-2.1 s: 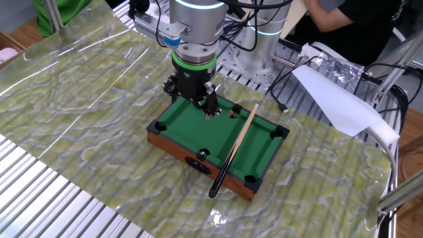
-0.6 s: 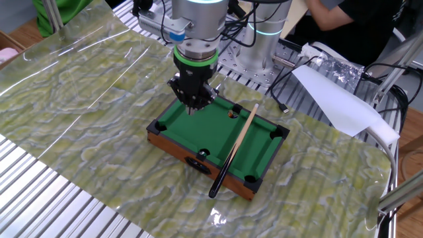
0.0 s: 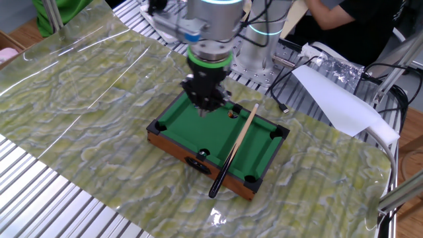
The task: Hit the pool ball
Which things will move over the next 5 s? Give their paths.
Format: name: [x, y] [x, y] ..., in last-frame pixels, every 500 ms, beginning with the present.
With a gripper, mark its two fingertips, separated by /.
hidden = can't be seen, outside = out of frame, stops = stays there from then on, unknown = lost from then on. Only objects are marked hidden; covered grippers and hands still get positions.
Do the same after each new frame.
black two-finger gripper: [200, 116]/[203, 116] [211, 118]/[214, 119] [225, 121]/[228, 121] [239, 124]/[241, 124] [237, 131]/[240, 131] [233, 138]/[237, 139] [228, 140]/[236, 143] [222, 144]/[235, 150] [216, 148]/[235, 156] [213, 153]/[233, 161] [212, 155]/[232, 164]

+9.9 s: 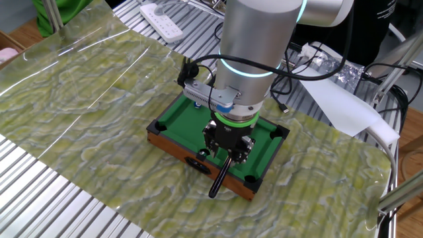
black two-finger gripper: [213, 157]/[231, 166] [214, 158]/[230, 166] [217, 159]/[228, 165] [220, 159]/[233, 165] [219, 166]/[245, 177] [213, 176]/[242, 188] [208, 175]/[235, 187] [209, 175]/[232, 187] [212, 179]/[229, 187] [211, 182]/[227, 189] [210, 182]/[225, 189]

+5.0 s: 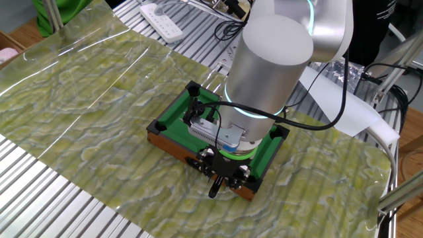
wooden cue stick with black handle: [234, 151] [234, 151] [234, 151] [233, 152] [235, 153] [230, 154] [221, 155] [215, 157] [215, 165] [215, 170] [214, 173]
black two-finger gripper: [210, 182]/[225, 189] [213, 183]/[223, 188] [215, 183]/[222, 186] [215, 184]/[222, 187] [216, 185]/[223, 188] [210, 186]/[218, 189] [202, 187]/[209, 190] [195, 189]/[202, 192] [195, 196]/[202, 200] [195, 202]/[202, 205] [196, 205]/[203, 208]

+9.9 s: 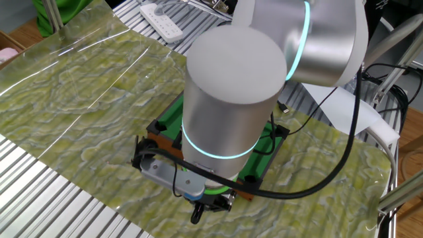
wooden cue stick with black handle: [210, 177] [210, 170] [210, 165] [218, 163] [223, 158] [223, 153] [211, 184] [200, 216] [192, 211] stops
black two-finger gripper: [195, 208]/[202, 211] [194, 201]/[202, 204] [194, 197]/[202, 200] [202, 195]/[210, 198] [207, 190]/[215, 193] [207, 186]/[215, 188] [207, 184]/[212, 186] [206, 183]/[209, 184] [206, 183]/[208, 184] [204, 184]/[207, 186] [202, 184]/[205, 186]

